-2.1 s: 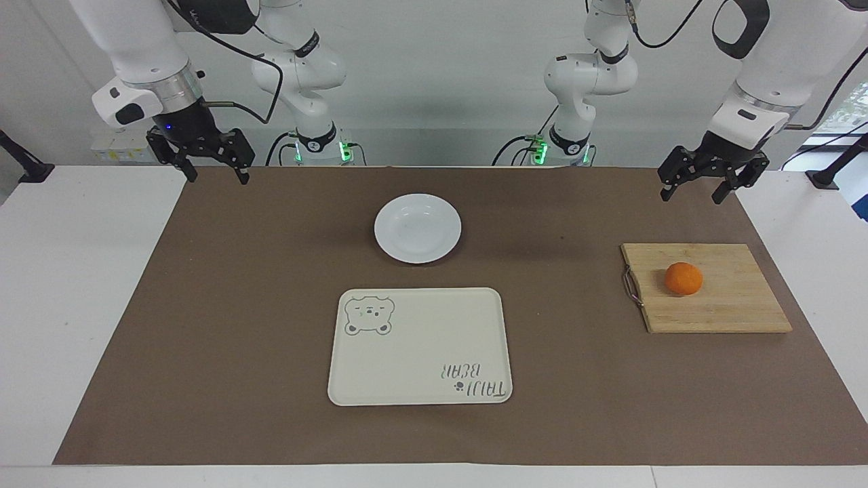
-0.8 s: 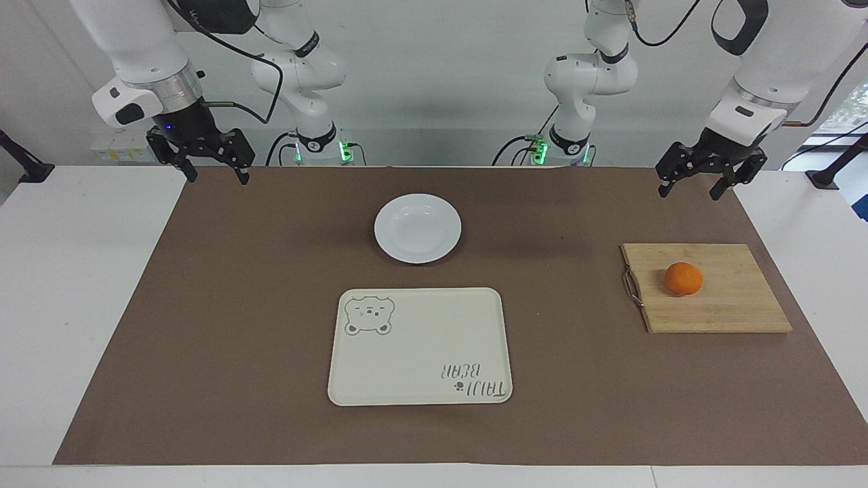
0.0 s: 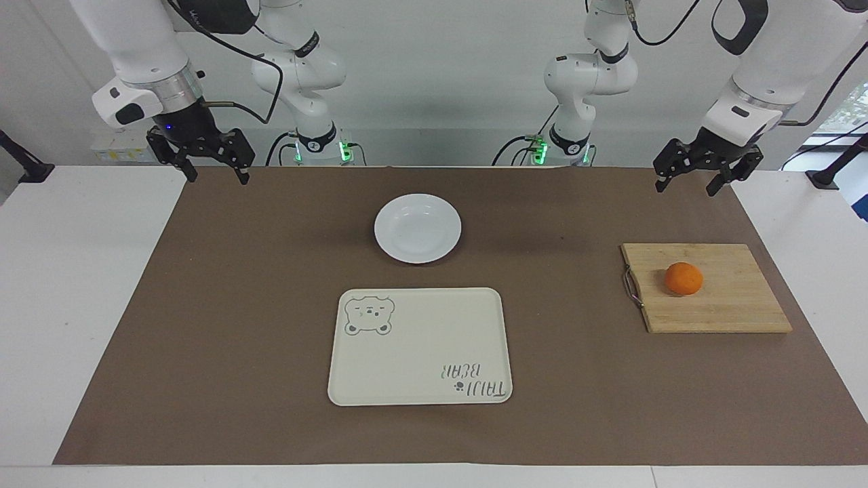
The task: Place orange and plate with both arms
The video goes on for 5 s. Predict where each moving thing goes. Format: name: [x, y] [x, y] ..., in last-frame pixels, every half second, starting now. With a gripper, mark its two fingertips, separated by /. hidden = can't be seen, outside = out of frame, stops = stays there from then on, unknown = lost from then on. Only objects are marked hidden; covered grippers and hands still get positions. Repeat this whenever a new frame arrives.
orange: [684, 279] [684, 279] [684, 279] [684, 279] [684, 279] [685, 279] [686, 281] [692, 285] [691, 277] [662, 258] [594, 240]
robot's left gripper: [663, 189]/[711, 191] [686, 199]/[734, 204] [697, 224]/[743, 231] [696, 252]/[740, 259] [685, 274]/[725, 280] [670, 279]/[708, 285] [670, 283]/[699, 286] [674, 287]/[705, 289] [673, 281]/[705, 281] [648, 260]/[680, 258] [575, 253]/[607, 249]

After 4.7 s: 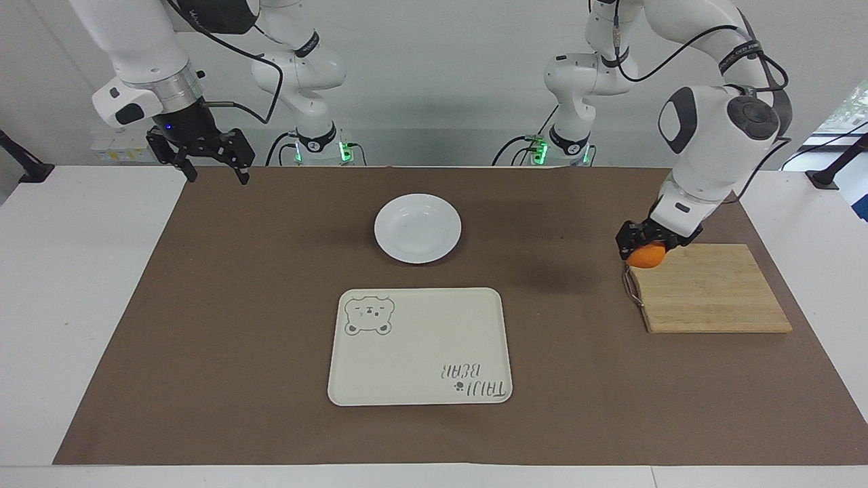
orange: [646, 252] [568, 234] [498, 220] [451, 214] [428, 217] [420, 226] stops
robot's left gripper: [625, 257]/[657, 255] [549, 247]/[581, 243] [475, 220]/[507, 217] [432, 219]/[461, 218] [408, 223]/[436, 223] [401, 228]/[435, 229] [451, 243]/[489, 241] [529, 264]/[571, 263] [606, 257]/[649, 259] [648, 225]/[693, 228] [663, 200]/[710, 202]
robot's right gripper: [195, 178]/[244, 180] [195, 178]/[244, 180] [195, 178]/[244, 180] [195, 178]/[244, 180] [195, 178]/[244, 180] [197, 178]/[246, 180] [260, 196]/[300, 189] [314, 230]/[344, 215] [354, 241]/[376, 224] [376, 247]/[396, 232] [381, 244]/[400, 231]

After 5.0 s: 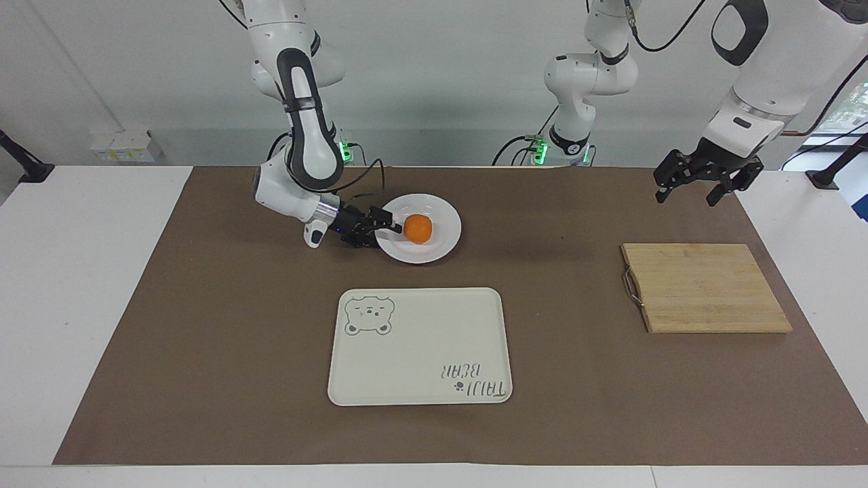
orange: [418, 229] [419, 229] [425, 242] [432, 255] [453, 286] [451, 317] [447, 335] [444, 337] stops
white plate: [418, 228] [419, 228] [423, 232] [426, 239] [433, 278] [431, 310] [427, 327] stops
robot's right gripper: [381, 244]/[400, 231] [389, 240]/[398, 235] [394, 239]/[395, 238] [396, 252]/[397, 251] [398, 286]/[399, 285] [400, 321]/[401, 321] [388, 331]/[389, 330] [387, 334]/[389, 333] [365, 337]/[389, 326] [317, 335]/[355, 323] [285, 305]/[325, 300]

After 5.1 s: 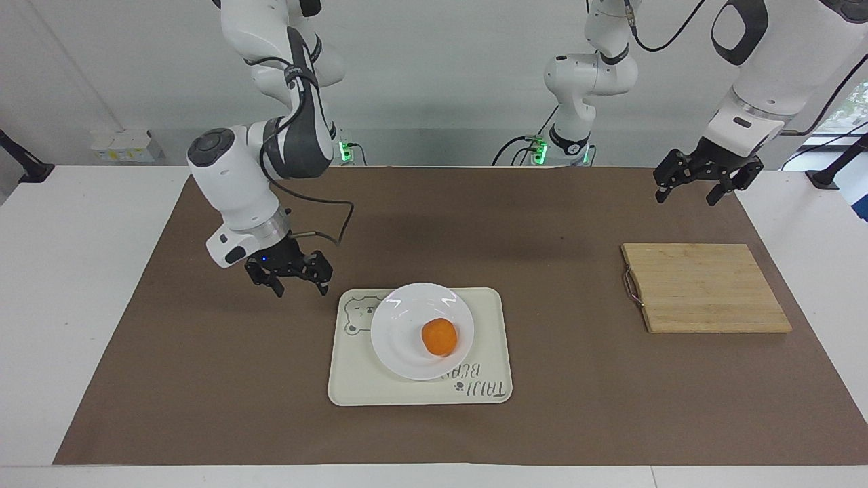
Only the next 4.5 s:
robot's right gripper: [283, 295]/[323, 293] [260, 258]/[302, 259] [219, 249]/[262, 248] [194, 212]/[241, 210] [186, 189]/[236, 188] [200, 195]/[251, 193] [202, 189]/[252, 187] [198, 178]/[250, 176] stops

